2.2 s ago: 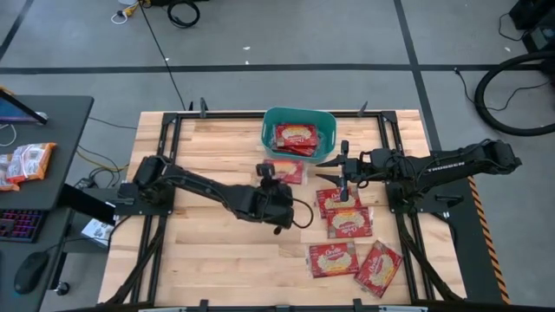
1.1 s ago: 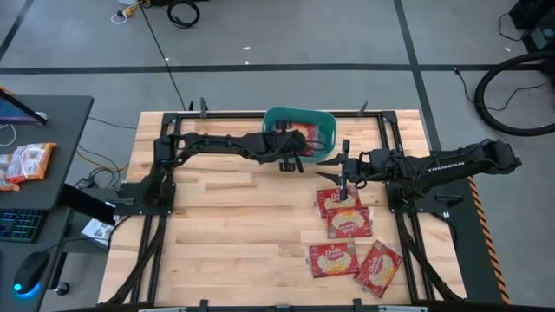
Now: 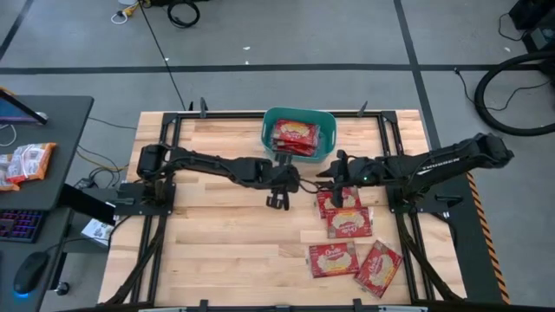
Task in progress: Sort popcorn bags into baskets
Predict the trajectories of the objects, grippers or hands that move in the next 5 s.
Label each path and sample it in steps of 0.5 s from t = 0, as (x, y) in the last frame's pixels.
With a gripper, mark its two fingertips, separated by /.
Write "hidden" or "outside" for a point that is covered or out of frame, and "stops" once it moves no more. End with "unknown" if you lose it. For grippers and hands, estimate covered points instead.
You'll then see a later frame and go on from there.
red popcorn bag: (349, 223) (349, 223) (349, 223) (349, 223) (349, 223) (349, 222) (349, 220) (349, 218) (337, 209) (322, 183) (307, 155)
robot's left gripper: (291, 178)/(290, 183) (277, 193)/(277, 197) (267, 195)/(267, 198) (268, 203)/(268, 206) stops
robot's right gripper: (315, 183)/(316, 177) (317, 199)/(318, 193) (324, 211)/(324, 204) (341, 215)/(340, 204) (344, 218)/(344, 208) (344, 234)/(344, 223) (346, 238)/(346, 226) (346, 231)/(346, 228) (337, 225)/(337, 224) (319, 191)/(319, 191) (307, 165)/(307, 164)

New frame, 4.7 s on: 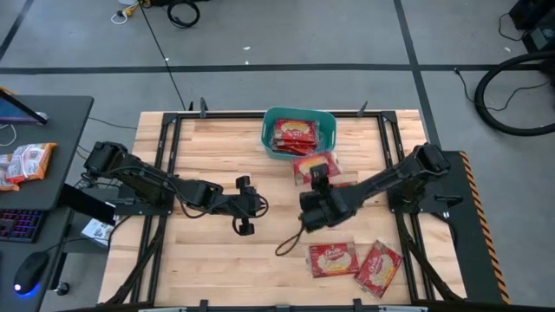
red popcorn bag: (316, 168) (301, 146) (293, 134) (293, 130) stops
robot's left gripper: (265, 204)/(266, 207) (263, 205)/(263, 208) (254, 210)/(254, 213) (255, 212)/(256, 215) (255, 212)/(256, 215) (265, 202)/(265, 204) (252, 207)/(252, 208) stops
robot's right gripper: (314, 178)/(314, 178) (298, 155)/(298, 155) (290, 141)/(290, 140) (294, 144)/(294, 138) (313, 182)/(313, 175) (332, 198)/(332, 192) (339, 209)/(340, 202) (342, 216)/(342, 205) (361, 246)/(362, 235) (360, 255)/(363, 246) (355, 258)/(358, 250)

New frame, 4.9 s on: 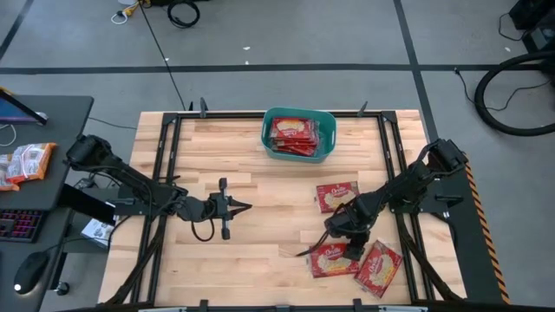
red popcorn bag: (333, 259) (334, 259) (335, 248) (334, 232) (325, 195) (316, 158) (310, 135) (308, 131) (306, 127) (300, 124) (295, 124)
robot's right gripper: (357, 259)/(360, 251) (355, 251)/(358, 247) (354, 240)/(354, 240) (336, 213)/(336, 213) (316, 184)/(316, 184) (300, 151)/(300, 151) (311, 112)/(311, 111) (323, 101)/(323, 101) (308, 102)/(308, 102) (299, 114)/(299, 114) (294, 116)/(294, 112)

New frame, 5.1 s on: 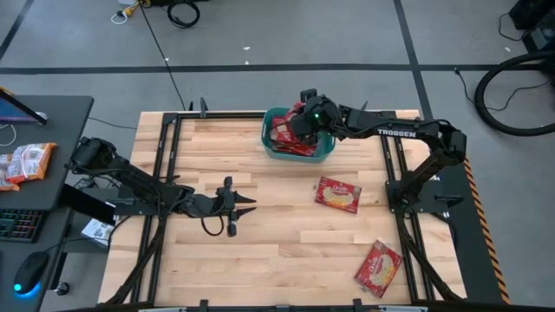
red popcorn bag: (294, 124) (293, 125) (291, 125) (288, 125) (283, 124) (283, 124) (286, 124) (289, 125) (292, 126) stops
robot's right gripper: (294, 117)/(293, 112) (291, 117)/(291, 112) (291, 119)/(291, 111) (289, 117)/(289, 107) (289, 122)/(289, 112) (291, 139)/(293, 129) (285, 143)/(286, 134) (290, 140)/(291, 131) (303, 135)/(304, 127) (307, 169)/(309, 160) (320, 200)/(321, 191)

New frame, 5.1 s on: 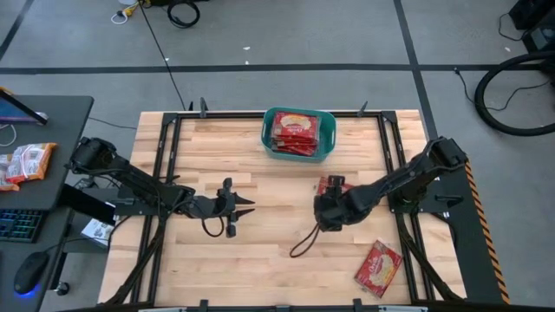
red popcorn bag: (338, 195) (338, 195) (338, 194) (335, 193) (325, 184) (312, 162) (299, 140) (294, 129) (296, 127) stops
robot's right gripper: (324, 204)/(325, 195) (332, 211)/(334, 197) (334, 208)/(337, 195) (335, 205)/(335, 203) (315, 203)/(315, 203) (298, 175)/(298, 175) (295, 135)/(295, 135) (295, 124)/(295, 124) (298, 125)/(298, 123) (296, 137)/(297, 131) (302, 191)/(301, 185)

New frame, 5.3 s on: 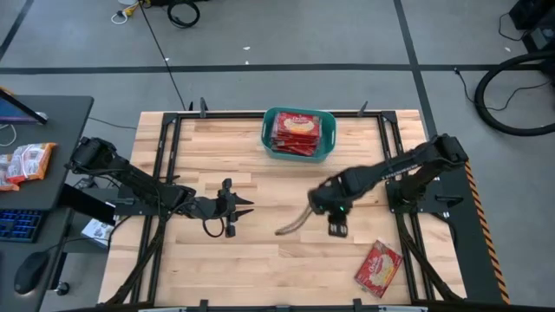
red popcorn bag: (378, 269) (378, 269) (378, 269) (378, 269) (381, 276) (339, 238) (325, 220) (321, 213) (320, 214) (317, 211) (314, 208)
robot's right gripper: (333, 225)/(333, 219) (375, 265)/(376, 259) (351, 247)/(352, 242) (360, 252)/(361, 247) (379, 263)/(380, 258) (334, 227)/(336, 223) (314, 219)/(313, 213) (308, 240)/(307, 228) (304, 227)/(311, 214) (318, 221)/(324, 210) (320, 213)/(313, 206)

